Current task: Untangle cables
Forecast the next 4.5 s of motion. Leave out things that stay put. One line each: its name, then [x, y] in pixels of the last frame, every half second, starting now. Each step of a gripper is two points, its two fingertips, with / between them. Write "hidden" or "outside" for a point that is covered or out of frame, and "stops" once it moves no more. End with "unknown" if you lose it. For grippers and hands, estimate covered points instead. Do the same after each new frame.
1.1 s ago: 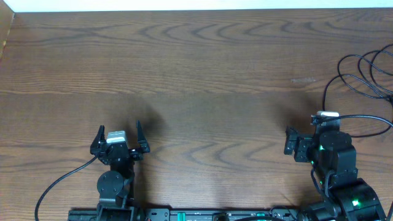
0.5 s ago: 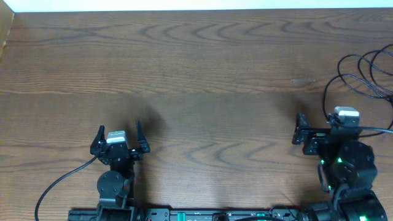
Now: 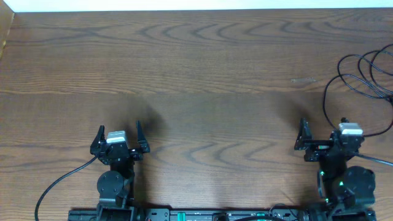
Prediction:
robot's right gripper: [302, 119]/[340, 119] [301, 121]/[338, 122] [299, 121]/[336, 121] [295, 123]/[330, 123] stops

